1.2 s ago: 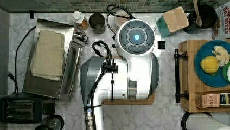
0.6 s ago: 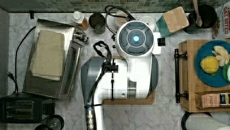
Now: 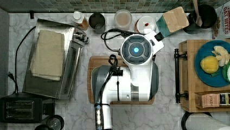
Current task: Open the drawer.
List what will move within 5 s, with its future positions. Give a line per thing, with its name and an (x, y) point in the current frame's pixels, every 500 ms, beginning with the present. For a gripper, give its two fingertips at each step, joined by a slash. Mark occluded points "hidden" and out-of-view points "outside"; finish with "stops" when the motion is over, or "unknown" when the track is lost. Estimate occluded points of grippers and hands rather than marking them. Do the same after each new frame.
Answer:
gripper: (148, 57)/(129, 54) (163, 60)/(144, 60) (189, 63)/(170, 61) (189, 69)/(171, 66) (186, 67)/(169, 66) (184, 70)/(168, 69) (186, 72)/(170, 71) (185, 71)/(170, 69) (182, 71)/(166, 69) stops

